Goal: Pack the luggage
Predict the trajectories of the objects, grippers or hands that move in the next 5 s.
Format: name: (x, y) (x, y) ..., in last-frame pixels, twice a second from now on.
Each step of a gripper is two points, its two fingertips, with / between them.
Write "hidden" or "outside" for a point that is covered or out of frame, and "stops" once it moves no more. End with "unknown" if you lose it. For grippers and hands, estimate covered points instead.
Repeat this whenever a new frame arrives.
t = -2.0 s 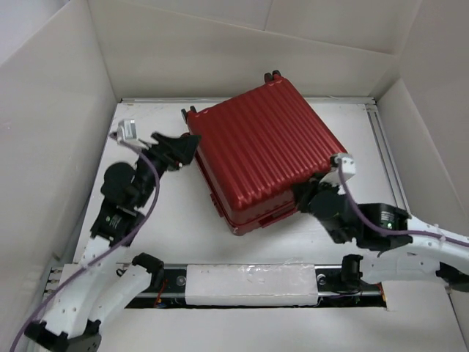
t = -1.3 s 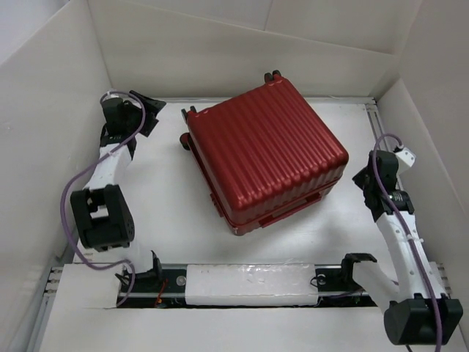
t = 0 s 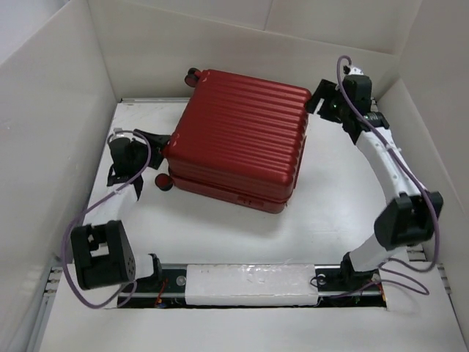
red hard-shell suitcase: (239, 140) (240, 141) (240, 142) (240, 143) (241, 145) (242, 145) (249, 138) (258, 141) (261, 143) (271, 141) (280, 137)
robot's left gripper: (166, 150)/(171, 136) (162, 146)/(171, 134) (163, 153)/(172, 141) (163, 153)/(172, 141) (164, 154)/(173, 143) (164, 155)/(172, 144) (180, 161)/(187, 154) (197, 167)/(205, 162) (208, 173)/(215, 171) (227, 176)/(234, 174) (270, 185)/(280, 187)
robot's right gripper: (304, 105)/(321, 111) (304, 189)/(314, 188) (286, 210)/(298, 208) (284, 205)/(292, 203) (290, 204)/(290, 204) (276, 217)/(276, 217) (289, 189)/(289, 189) (215, 209)/(215, 209) (237, 191)/(237, 191) (261, 209)/(261, 209) (317, 175)/(317, 175)

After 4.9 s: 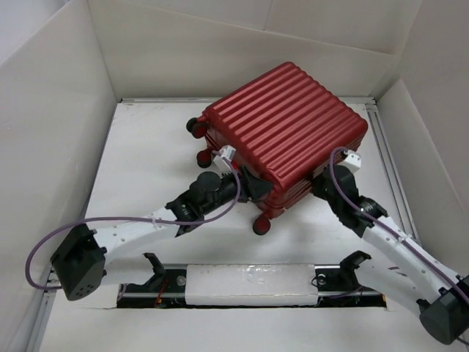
red hard-shell suitcase: (281, 137) (279, 135) (279, 135) (279, 135) (279, 135) (279, 135) (277, 133) (265, 124) stops
robot's left gripper: (263, 185)/(273, 185) (217, 160)/(240, 160) (168, 146)/(187, 132) (183, 145)/(201, 134) (191, 137)/(205, 126) (197, 137)/(205, 129) (197, 136)/(205, 129) (197, 136)/(199, 135) (210, 153)/(223, 149) (225, 167)/(244, 171) (229, 174)/(246, 181)
robot's right gripper: (312, 180)/(312, 180) (319, 168)/(319, 168) (317, 178)/(317, 178) (305, 195)/(307, 195) (300, 203)/(303, 203) (299, 204)/(303, 204) (296, 199)/(305, 201) (282, 170)/(290, 170) (281, 197)/(290, 197) (271, 207)/(281, 205) (265, 203)/(277, 201)

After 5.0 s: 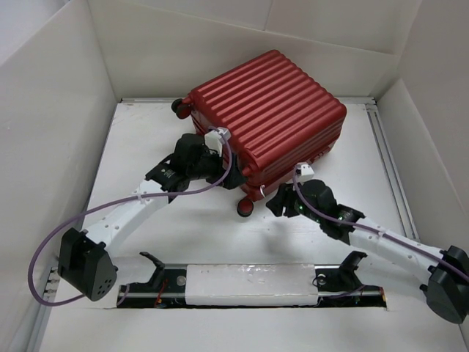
red hard-shell suitcase: (265, 123) (265, 123) (265, 124) (269, 128) (270, 129) (270, 130) (270, 134) (270, 133) (272, 130) (275, 131) (277, 133)
robot's left gripper: (228, 173)/(245, 180) (244, 183)/(254, 189) (244, 181)/(253, 188) (263, 191)/(273, 199) (269, 196)/(279, 203) (274, 197)/(284, 203) (269, 202)/(279, 207) (267, 211)/(276, 213) (279, 201)/(288, 202) (293, 200)/(302, 201) (266, 152)/(290, 158)
robot's right gripper: (266, 204)/(278, 201) (258, 193)/(270, 189) (254, 195)/(265, 193) (266, 197)/(277, 195) (279, 199)/(282, 199) (279, 202)/(279, 202) (265, 207)/(265, 207) (257, 207)/(257, 207) (249, 196)/(249, 196) (247, 204)/(254, 207) (242, 241)/(261, 240)

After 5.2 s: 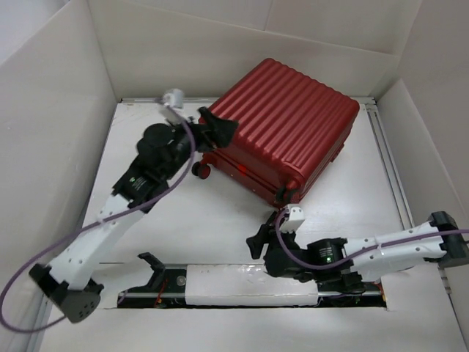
red hard-shell suitcase: (277, 133) (277, 133) (277, 133) (278, 133) (280, 132) (277, 128) (260, 116) stops
robot's left gripper: (213, 126)/(238, 122) (167, 166)/(185, 150) (179, 136)/(199, 129) (194, 141)/(214, 138) (200, 129)/(211, 129) (205, 138)/(214, 138) (200, 153)/(210, 152) (201, 161)/(220, 161) (201, 161)/(223, 159) (206, 157)/(222, 154) (207, 157)/(218, 155)
robot's right gripper: (248, 239)/(265, 237) (292, 197)/(301, 198) (294, 195)/(311, 196) (289, 194)/(307, 195) (292, 192)/(313, 195) (311, 184)/(313, 184) (312, 153)/(313, 153) (308, 163)/(322, 162) (294, 193)/(308, 192) (292, 177)/(304, 177) (293, 172)/(302, 172)

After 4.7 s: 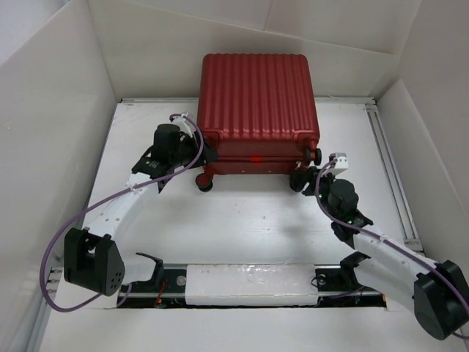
red hard-shell suitcase: (257, 116) (257, 116) (257, 116) (258, 117) (259, 117) (259, 117) (259, 117) (258, 118) (259, 120) (262, 123) (265, 124)
robot's left gripper: (207, 157)/(217, 155) (207, 157)/(218, 155) (207, 157)/(217, 155) (208, 158)/(219, 155) (209, 158)/(219, 156) (209, 158)/(219, 156) (209, 158)/(219, 156) (209, 159)/(219, 156) (207, 158)/(217, 156) (213, 165)/(221, 162) (220, 170)/(230, 168)
robot's right gripper: (290, 172)/(302, 172) (295, 172)/(304, 172) (292, 164)/(300, 164) (295, 163)/(295, 163) (300, 164)/(303, 165) (295, 168)/(302, 170) (293, 164)/(301, 165) (295, 164)/(296, 164) (267, 173)/(267, 173) (209, 176)/(209, 176) (199, 177)/(199, 177)

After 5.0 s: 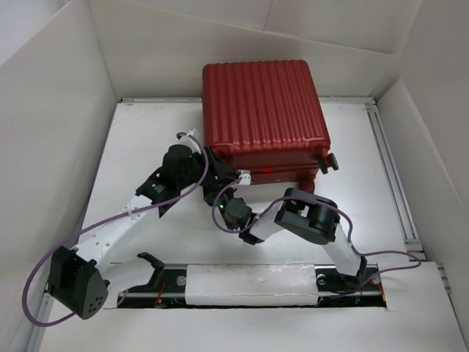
red hard-shell suitcase: (265, 124) (274, 123) (280, 123) (281, 122) (284, 124) stops
robot's left gripper: (222, 172)/(232, 169) (263, 185)/(276, 182) (277, 176)/(289, 171) (279, 173)/(290, 168) (274, 172)/(294, 178) (206, 186)/(217, 186) (239, 214)/(252, 217) (253, 199)/(268, 203) (253, 190)/(262, 192) (249, 184)/(256, 186) (252, 185)/(259, 188)
robot's right gripper: (201, 178)/(201, 178) (230, 193)/(230, 193) (227, 182)/(227, 182) (223, 186)/(223, 186) (214, 228)/(224, 227) (196, 225)/(210, 221) (258, 190)/(278, 190) (270, 183)/(298, 179) (275, 178)/(300, 173) (272, 177)/(296, 171) (269, 185)/(291, 178)

